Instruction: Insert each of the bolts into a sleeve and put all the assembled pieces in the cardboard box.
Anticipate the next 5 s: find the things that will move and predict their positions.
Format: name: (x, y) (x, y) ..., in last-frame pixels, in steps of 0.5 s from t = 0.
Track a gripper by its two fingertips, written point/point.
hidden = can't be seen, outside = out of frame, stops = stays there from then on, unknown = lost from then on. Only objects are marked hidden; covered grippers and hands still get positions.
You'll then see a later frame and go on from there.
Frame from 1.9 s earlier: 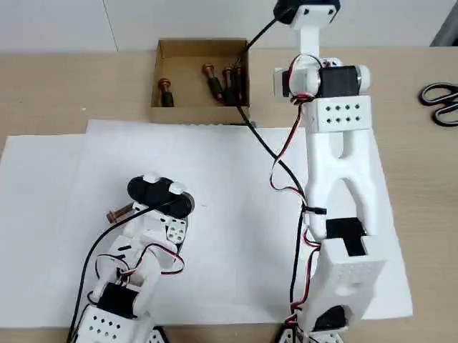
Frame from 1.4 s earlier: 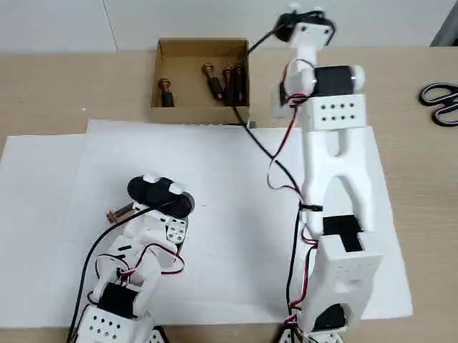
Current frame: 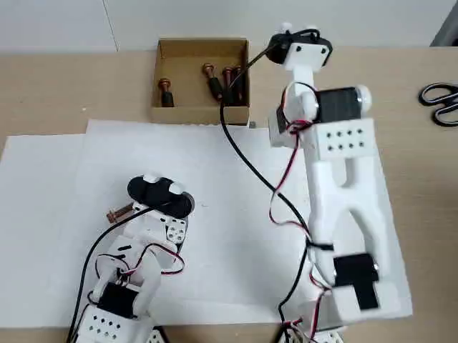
right gripper: (281, 120)/(293, 119) (292, 163)/(303, 161) (293, 204)/(305, 202) (296, 213)/(307, 211) (289, 210)/(300, 208) (292, 210)/(302, 208) (294, 202)/(303, 200) (293, 195)/(302, 194) (287, 200)/(296, 198) (286, 201)/(295, 199) (291, 200)/(300, 198)

